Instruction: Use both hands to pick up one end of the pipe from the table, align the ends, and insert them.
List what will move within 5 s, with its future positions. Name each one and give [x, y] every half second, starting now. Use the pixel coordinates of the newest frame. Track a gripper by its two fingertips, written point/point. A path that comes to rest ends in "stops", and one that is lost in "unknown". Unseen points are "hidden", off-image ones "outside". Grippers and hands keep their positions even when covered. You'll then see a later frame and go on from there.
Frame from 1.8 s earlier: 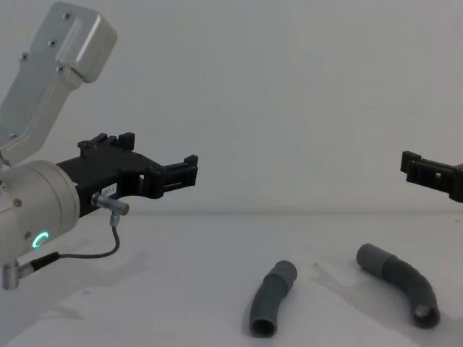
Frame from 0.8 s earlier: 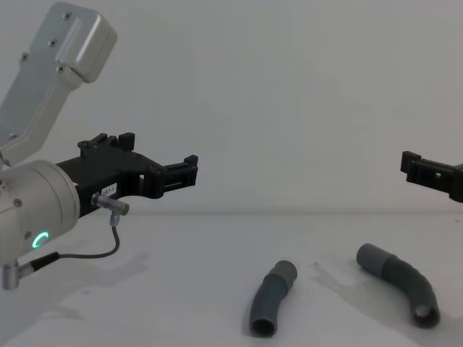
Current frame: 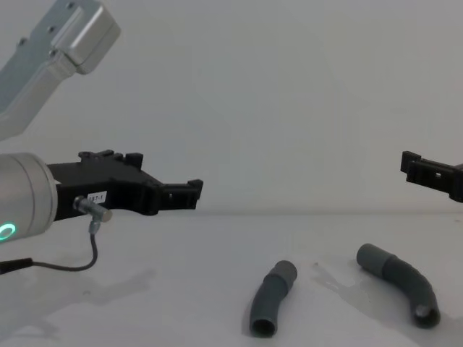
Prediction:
robot's left gripper: [140, 157]/[197, 185] [163, 187]/[214, 215] [205, 217]/[252, 242] [236, 215]/[284, 238] [245, 221]/[294, 245] [250, 233]/[301, 259] [254, 249]/[304, 277] [260, 259]/[310, 287] [261, 269]/[311, 297] [260, 275]/[303, 299] [263, 278]/[299, 297]

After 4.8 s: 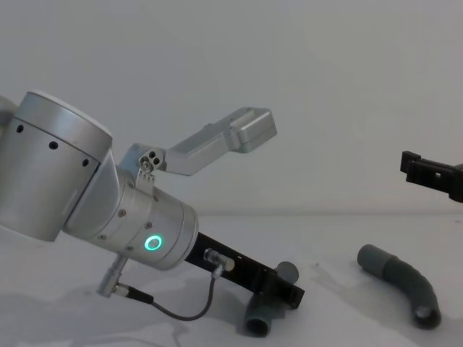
gray hose with white connector: [271, 296] [269, 296] [267, 295] [264, 294] [262, 293] [262, 293] [262, 293] [262, 293] [262, 292] stops
gray corrugated hose: [404, 281] [404, 281] [404, 281] [404, 281] [404, 281] [404, 281] [404, 281] [404, 281] [403, 279] [400, 273] [397, 268]
robot's left gripper: [263, 277]/[300, 298] [265, 279]/[297, 297] [268, 282]/[295, 297] [269, 283]/[292, 296] stops
robot's right gripper: [405, 160]/outside [404, 162]/outside [389, 190]/[452, 177] [379, 229]/[438, 215] [385, 252]/[440, 236] [381, 268]/[433, 251] [373, 276]/[424, 259] [367, 284]/[418, 266] [370, 284]/[407, 271] [382, 280]/[396, 275] [382, 280]/[395, 275]

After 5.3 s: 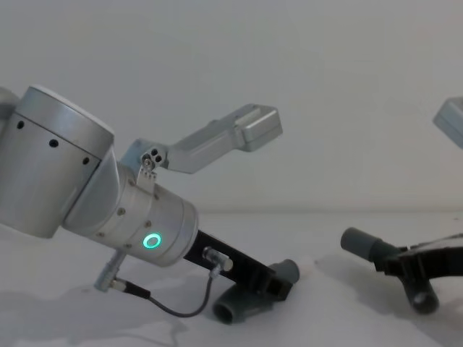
gray hose with white connector: [260, 288] [254, 242] [253, 223] [247, 218] [250, 220] [256, 221] [260, 220] [259, 219] [259, 224] [260, 228] [261, 228]
gray corrugated hose: [396, 265] [394, 230] [410, 236] [419, 238] [416, 233] [412, 230] [411, 231] [410, 231] [408, 223] stops
robot's left gripper: [269, 277]/[287, 288] [267, 233]/[283, 247] [270, 211]/[283, 226] [264, 207]/[274, 224] [270, 211]/[277, 230] [281, 213]/[286, 233] [284, 212]/[289, 232] [282, 210]/[288, 230] [283, 217]/[288, 236] [285, 221]/[289, 241] [285, 221]/[289, 241]
robot's right gripper: [378, 263]/[392, 258] [374, 227]/[386, 219] [394, 236]/[403, 225] [409, 244]/[415, 231] [407, 240]/[410, 226] [398, 234]/[401, 219] [397, 239]/[400, 224] [396, 242]/[400, 228] [391, 228]/[394, 214] [388, 219]/[392, 206] [389, 220]/[393, 207]

